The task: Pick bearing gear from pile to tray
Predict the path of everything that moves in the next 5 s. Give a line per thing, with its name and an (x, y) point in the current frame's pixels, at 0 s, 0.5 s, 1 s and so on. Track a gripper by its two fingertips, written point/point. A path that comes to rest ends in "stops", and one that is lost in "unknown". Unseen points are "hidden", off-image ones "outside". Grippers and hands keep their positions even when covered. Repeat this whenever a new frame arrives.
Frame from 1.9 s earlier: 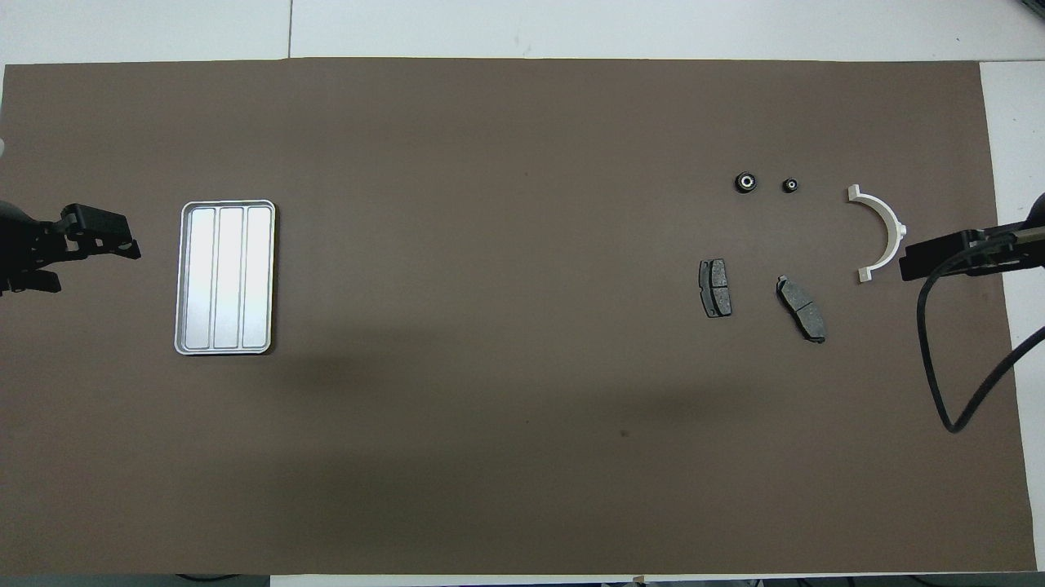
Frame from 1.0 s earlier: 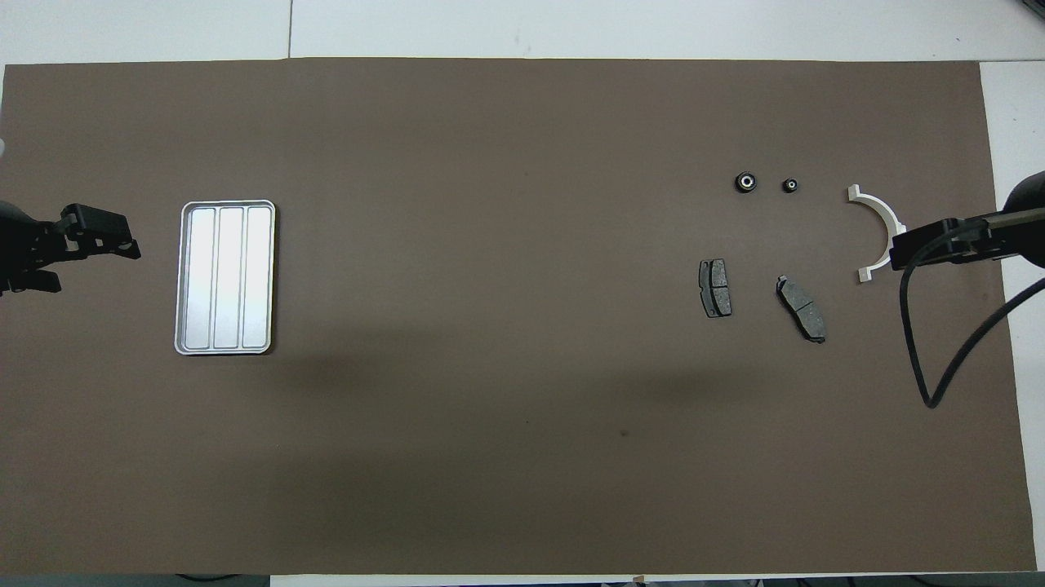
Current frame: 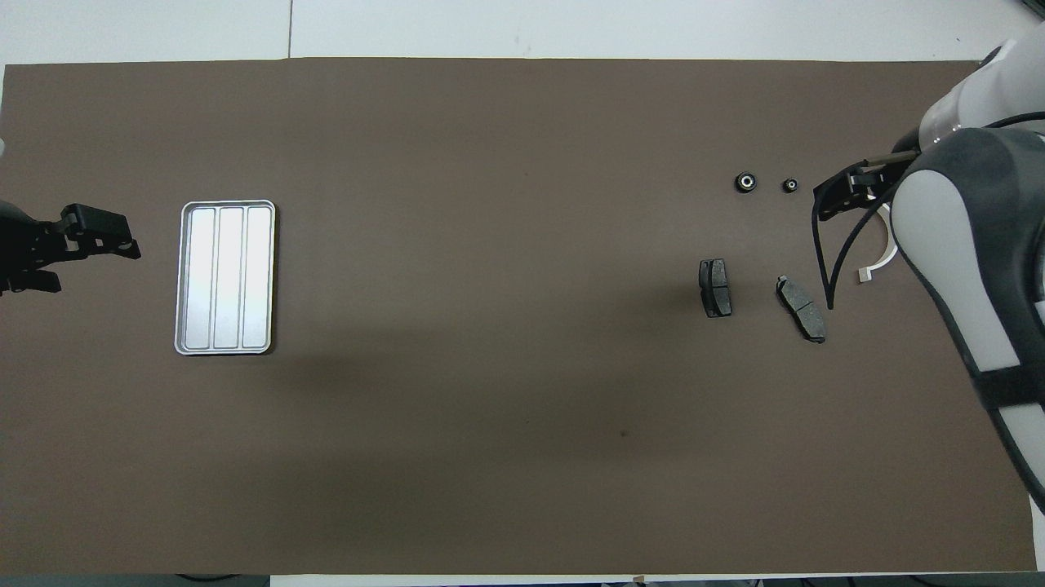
robot's right gripper: (865, 200)/(797, 208) (835, 187)/(773, 195) (811, 180)/(753, 189) (782, 176)/(727, 185) (770, 178)/(720, 185) (765, 179)/(721, 185) (761, 182)/(722, 187) (752, 182)/(731, 184) (750, 178)/(730, 180) (671, 171)/(649, 169) (527, 222)/(506, 214)

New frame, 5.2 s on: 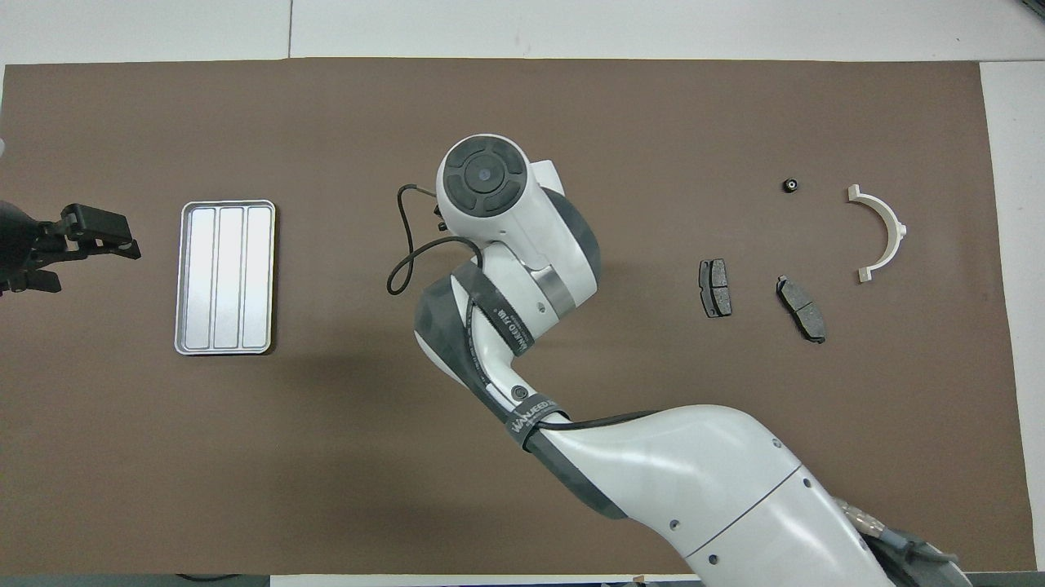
robot's left gripper: (129, 249)/(53, 280) (129, 249)/(53, 280) (129, 249)/(53, 280) (129, 249)/(53, 280) (129, 249)/(53, 280) (139, 249)/(62, 278) (267, 245)/(194, 268) (454, 263)/(399, 297) (461, 265)/(418, 294) (450, 266)/(416, 288) (452, 267)/(422, 287)
robot's right gripper: (497, 243)/(477, 234) (451, 286)/(434, 274) (450, 288)/(434, 276) (506, 248)/(455, 219) (696, 149)/(627, 144) (800, 141)/(735, 146) (815, 146)/(755, 151) (815, 153)/(757, 158) (819, 163)/(766, 167) (817, 169)/(766, 173) (810, 176)/(764, 180)

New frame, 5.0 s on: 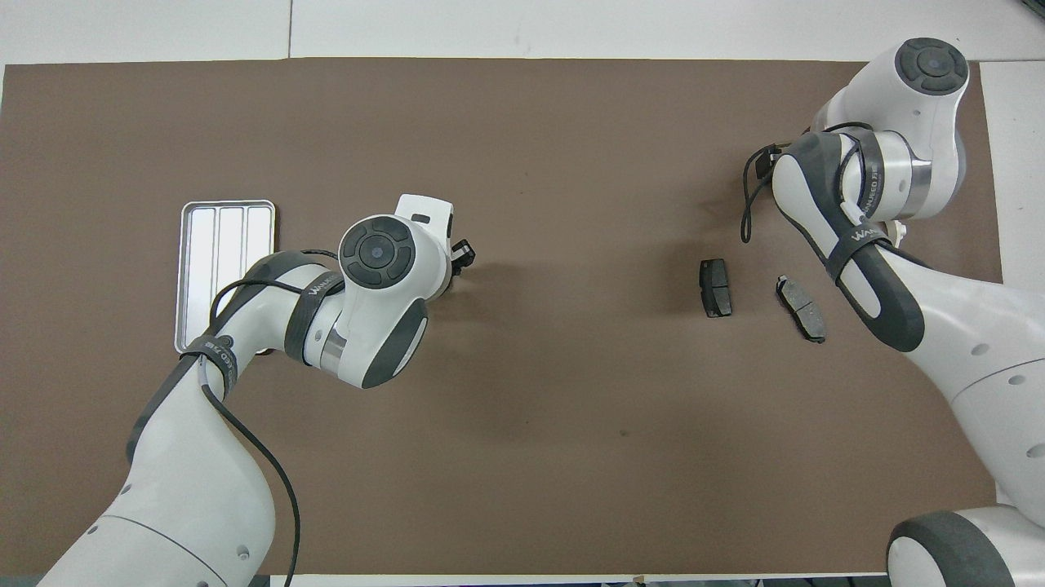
larger black bearing gear: hidden hidden (251, 276) (216, 290) (214, 302) (224, 310) stops
robot's left gripper: (452, 266)/(422, 286) (442, 274)/(425, 286) (310, 264)/(287, 272) (216, 281)/(192, 281) (222, 298)/(199, 297) (234, 305)/(212, 304) (235, 306)/(213, 305) (238, 297)/(205, 296) (248, 267)/(187, 264) (261, 257)/(201, 260) (299, 243)/(239, 251)
robot's right gripper: (811, 176)/(764, 180) (807, 180)/(765, 183) (797, 181)/(768, 184) (789, 185)/(775, 186) (782, 196)/(768, 197) (670, 218)/(655, 215) (540, 247)/(527, 240) (456, 274)/(444, 265) (455, 280)/(444, 272) (459, 283)/(438, 267) (502, 257)/(452, 225)

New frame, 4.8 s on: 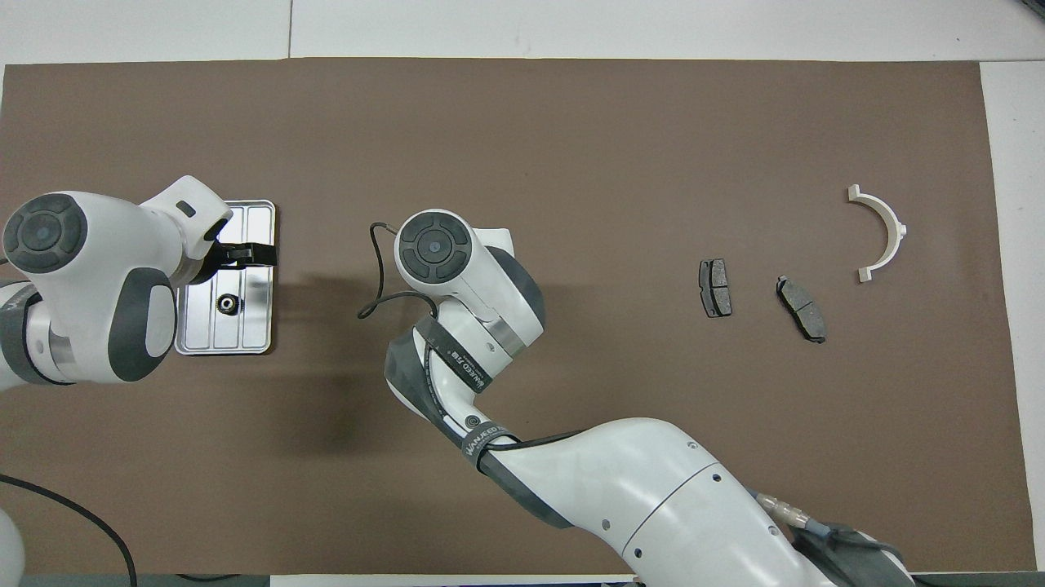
smaller black bearing gear: hidden hidden (444, 279) hidden hidden hidden hidden (206, 246) (226, 249) stops
robot's left gripper: (275, 252)/(216, 258) (359, 233)/(304, 244) (474, 244)/(422, 258) (467, 258)/(422, 271) (463, 265)/(425, 275) (453, 270)/(430, 277) (405, 257)/(391, 262) (208, 242)/(192, 244) (233, 245)/(219, 246) stops
robot's right gripper: (478, 279)/(437, 247) (601, 191)/(533, 168) (849, 139)/(766, 144) (936, 162)/(846, 167) (963, 213)/(870, 218) (991, 245)/(897, 248) stops

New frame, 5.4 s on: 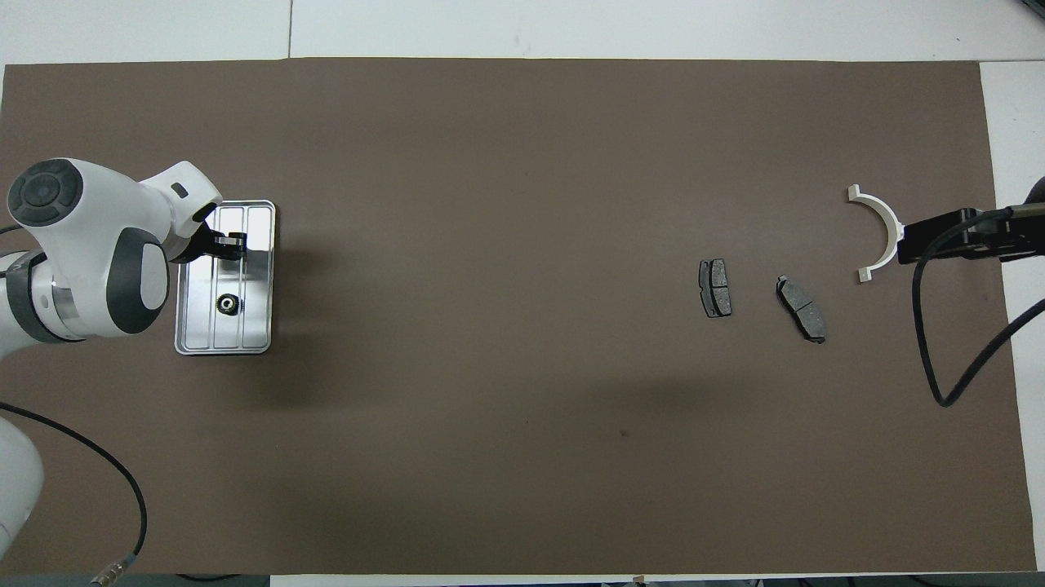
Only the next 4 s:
robot's left gripper: (235, 249)/(217, 248) (233, 240)/(174, 239) (161, 241)/(89, 243) (132, 259)/(54, 264) (126, 262)/(48, 270) (132, 262)/(53, 269) (127, 256)/(47, 262) (121, 258)/(39, 264) (136, 255)/(54, 262)

